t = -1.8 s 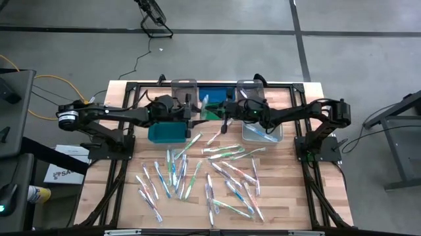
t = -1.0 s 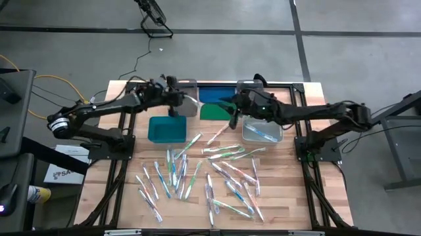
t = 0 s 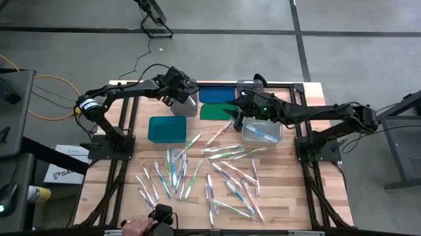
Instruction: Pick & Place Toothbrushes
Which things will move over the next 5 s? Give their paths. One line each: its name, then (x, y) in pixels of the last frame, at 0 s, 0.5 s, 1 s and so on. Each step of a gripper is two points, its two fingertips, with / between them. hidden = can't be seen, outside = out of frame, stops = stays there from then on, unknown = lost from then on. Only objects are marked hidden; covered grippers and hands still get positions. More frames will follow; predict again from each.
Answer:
purple wrapped toothbrush: (256, 176) (256, 176) (256, 176) (256, 176) (256, 176) (256, 176) (259, 176) (263, 173) (267, 150) (269, 112) (266, 100)
robot's left gripper: (184, 89)/(183, 90) (185, 88)/(181, 93) (183, 89)/(180, 95) (187, 96)/(184, 102) (187, 98)/(184, 103) (185, 99)/(182, 105) (185, 100)/(182, 105) (185, 100)/(182, 105) (190, 94)/(187, 100) (189, 83)/(187, 89) (180, 72)/(180, 78)
robot's right gripper: (223, 109)/(225, 102) (223, 109)/(225, 103) (233, 120)/(236, 114) (251, 145)/(255, 142) (253, 160)/(258, 157) (251, 166)/(257, 164) (253, 167)/(257, 166) (255, 168)/(256, 168) (259, 137)/(259, 137) (272, 103)/(272, 103) (284, 89)/(285, 89)

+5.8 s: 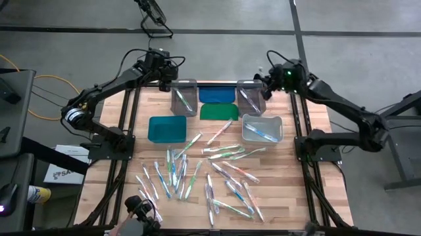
purple wrapped toothbrush: (262, 82) (252, 92) (252, 97) (251, 99) stops
robot's left gripper: (175, 67)/(175, 73) (176, 68)/(176, 74) (176, 69)/(176, 75) (176, 70)/(176, 76) (176, 70)/(176, 76) (178, 74)/(177, 80) (179, 78)/(178, 84) stops
robot's right gripper: (261, 79)/(262, 78) (245, 82)/(246, 82) (246, 87)/(246, 87) (248, 90)/(249, 88) (248, 92)/(252, 88) (257, 105)/(260, 100) (256, 135)/(258, 130) (250, 152)/(250, 146) (251, 157)/(251, 151) stops

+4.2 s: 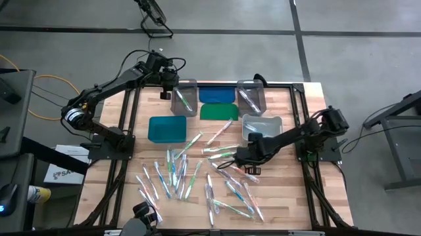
pale green wrapped toothbrush: hidden hidden hidden hidden hidden (215, 112) (202, 94) (205, 93) stops
robot's left gripper: (179, 79)/(179, 85) (179, 79)/(178, 85) (179, 79)/(178, 85) (179, 79)/(178, 85) (186, 85)/(185, 91) (193, 85)/(191, 91) (203, 88)/(201, 95) (204, 90)/(202, 97) (204, 90)/(202, 97) (207, 92)/(204, 99) (208, 94)/(207, 97)
robot's right gripper: (251, 157)/(251, 151) (251, 156)/(251, 150) (250, 155)/(250, 153) (251, 160)/(251, 159) (239, 141)/(239, 140) (219, 107)/(219, 107) (206, 93)/(206, 93) stops

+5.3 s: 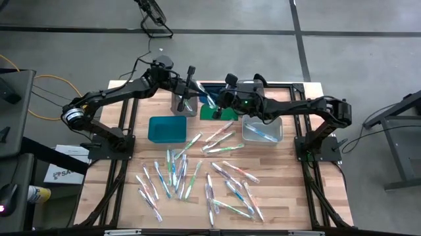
pale green wrapped toothbrush: (206, 94) (206, 94) (199, 91) (191, 92) (188, 98) stops
robot's left gripper: (207, 95)/(207, 95) (207, 95)/(207, 95) (199, 91)/(199, 91) (191, 92)/(191, 92) (189, 99)/(189, 99) (187, 99)/(187, 99) (188, 98)/(186, 100) (189, 92)/(186, 98) stops
robot's right gripper: (205, 91)/(205, 91) (206, 91)/(207, 90) (212, 92)/(216, 86) (217, 91)/(221, 84) (217, 92)/(222, 85) (217, 92)/(222, 85) (218, 95)/(222, 88) (218, 108)/(221, 101) (222, 122)/(222, 115) (224, 129)/(223, 123) (226, 129)/(224, 124)

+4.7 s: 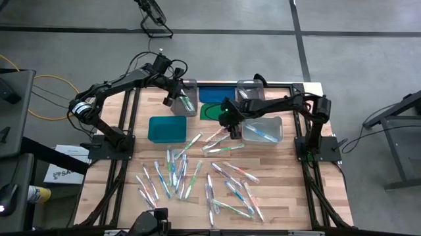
pink wrapped toothbrush: (219, 132) (219, 132) (220, 130) (224, 120) (227, 111) (227, 103) (214, 98) (205, 99) (201, 102) (200, 103) (201, 99)
robot's left gripper: (189, 90)/(187, 96) (189, 90)/(187, 96) (189, 91)/(187, 96) (189, 91)/(187, 96) (188, 90)/(186, 95) (189, 86)/(187, 92) (201, 89)/(199, 95) (209, 93)/(207, 100) (214, 99)/(212, 106) (216, 99)/(214, 105) (214, 100)/(213, 101)
robot's right gripper: (225, 129)/(224, 123) (224, 130)/(222, 125) (219, 135)/(218, 130) (217, 131)/(217, 131) (225, 113)/(225, 113) (232, 103)/(232, 103) (216, 97)/(216, 97) (209, 98)/(209, 98) (206, 100)/(206, 100) stops

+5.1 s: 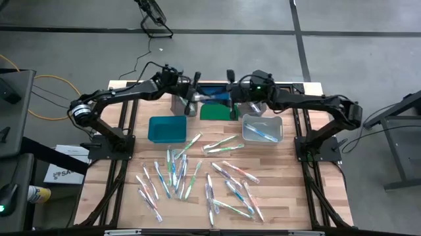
pink wrapped toothbrush: (201, 98) (184, 104) (174, 115) (168, 122) (168, 126) (168, 131) stops
pink wrapped toothbrush: (241, 172) (241, 172) (241, 172) (241, 172) (241, 172) (241, 172) (241, 172) (241, 172) (241, 172) (239, 171) (232, 159)
robot's left gripper: (211, 98)/(211, 99) (178, 101)/(177, 102) (165, 121)/(165, 121) (159, 123)/(159, 123) (161, 121)/(160, 124) (161, 121)/(160, 124) (161, 121)/(160, 124) (163, 120)/(162, 123) (164, 120)/(163, 123) stops
robot's right gripper: (209, 99)/(209, 95) (224, 94)/(227, 84) (227, 100)/(230, 90) (226, 103)/(229, 94) (229, 107)/(232, 98) (233, 126)/(233, 117) (241, 153)/(242, 145) (242, 171)/(245, 163) (240, 177)/(243, 169) (240, 175)/(242, 171) (236, 162)/(236, 162)

